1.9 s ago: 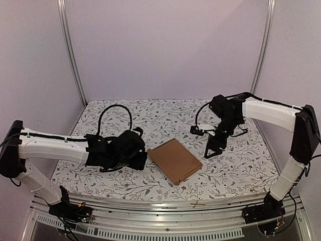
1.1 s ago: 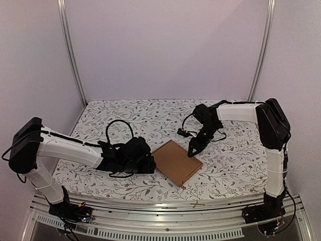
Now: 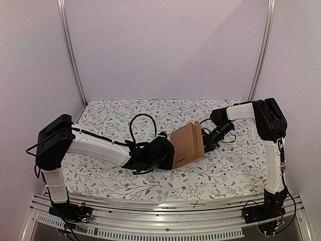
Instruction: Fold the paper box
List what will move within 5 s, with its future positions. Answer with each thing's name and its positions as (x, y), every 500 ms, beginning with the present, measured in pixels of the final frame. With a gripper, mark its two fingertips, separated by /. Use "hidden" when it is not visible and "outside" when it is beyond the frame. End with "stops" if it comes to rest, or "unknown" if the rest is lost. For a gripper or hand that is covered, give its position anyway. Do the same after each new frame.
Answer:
brown cardboard box: (186, 145) (181, 143) (158, 158) (149, 167) (163, 163) (184, 158) stops
robot's left gripper: (158, 157)/(171, 159) (160, 158)/(173, 160) (131, 156)/(147, 157) (126, 162)/(141, 161) (149, 153)/(160, 155) (172, 129)/(184, 135) (146, 164)/(159, 164) (158, 158)/(170, 157) (173, 143)/(183, 144) (160, 145)/(170, 145) (155, 173)/(163, 172)
robot's right gripper: (197, 153)/(199, 153) (193, 150)/(194, 150) (183, 173)/(184, 172) (203, 164)/(204, 162) (208, 129)/(212, 124) (212, 135)/(215, 129) (204, 143)/(208, 141) (205, 161)/(208, 160) (210, 163)/(210, 160) (205, 120)/(209, 113) (197, 143)/(202, 134)

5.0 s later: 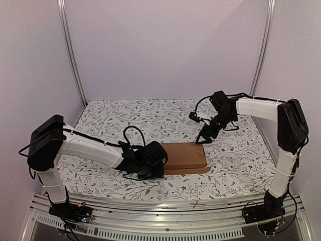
brown cardboard box: (184, 158) (184, 158) (184, 158) (184, 158) (184, 158) (181, 159) (175, 162) (178, 162) (178, 162) (180, 163) (181, 164)
robot's left gripper: (155, 173)/(163, 172) (158, 172)/(162, 171) (159, 167)/(159, 167) (157, 167)/(160, 167) (159, 170)/(161, 170) (159, 168)/(159, 168) (148, 168)/(148, 168) (138, 157)/(144, 158) (141, 169)/(141, 169) (154, 169)/(154, 169) (156, 170)/(156, 170)
robot's right gripper: (197, 143)/(202, 135) (198, 146)/(202, 138) (197, 150)/(201, 143) (197, 149)/(201, 143) (197, 150)/(201, 143) (196, 146)/(200, 140) (195, 148)/(199, 142) (193, 151)/(197, 146) (194, 155)/(197, 147) (194, 156)/(198, 149) (194, 158)/(198, 151)

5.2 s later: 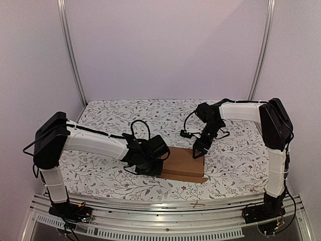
robot's right gripper: (194, 158)/(198, 151) (194, 158)/(198, 151) (194, 158)/(198, 151) (194, 158)/(197, 152) (194, 158)/(197, 152) (193, 158)/(197, 152) (193, 159)/(197, 152) (194, 159)/(198, 152) (205, 153)/(209, 146) (224, 181)/(223, 174) (208, 163)/(208, 157)

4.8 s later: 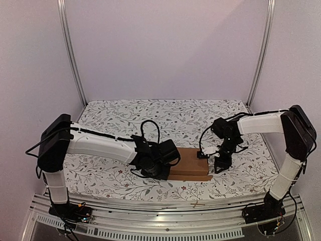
brown cardboard box: (186, 164) (177, 162) stops
robot's left gripper: (161, 175)/(161, 175) (150, 145)/(150, 145) (161, 154)/(161, 154) (161, 157)/(161, 157) stops
robot's right gripper: (216, 173)/(217, 166) (194, 151)/(196, 145) (210, 163)/(213, 158) (207, 165)/(210, 161) (204, 170)/(206, 167) (203, 167)/(208, 164) (201, 167)/(205, 165) (199, 168)/(202, 166) (199, 169)/(202, 168) stops

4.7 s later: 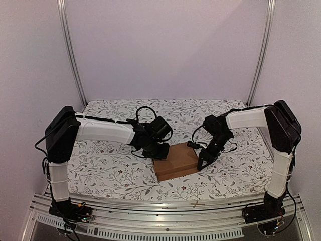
robot's left gripper: (163, 157)/(163, 157) (163, 157)/(163, 157) (163, 157)/(163, 157) (163, 157)/(163, 157) (163, 157)/(163, 157) (157, 153)/(157, 153) (148, 167)/(148, 167) (156, 174)/(156, 174) (157, 177)/(157, 177) (156, 176)/(156, 176) (153, 177)/(153, 177)

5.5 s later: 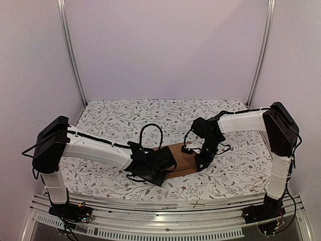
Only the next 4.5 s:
brown cardboard box: (175, 161) (176, 161) (177, 161) (178, 160) (178, 163) (179, 166) (182, 167) stops
robot's left gripper: (157, 177)/(157, 177) (159, 179)/(159, 179) (158, 178)/(158, 178) (152, 158)/(157, 160) (150, 178)/(159, 181) (147, 166)/(158, 166) (162, 154)/(171, 156) (148, 165)/(151, 166) (158, 166)/(158, 166) (158, 167)/(158, 167)
robot's right gripper: (199, 171)/(199, 170) (199, 171)/(199, 170) (199, 170)/(200, 169) (192, 129)/(195, 124) (182, 144)/(185, 139) (190, 157)/(192, 152) (203, 167)/(206, 162) (202, 158)/(205, 153) (199, 162)/(202, 157) (199, 163)/(202, 158)

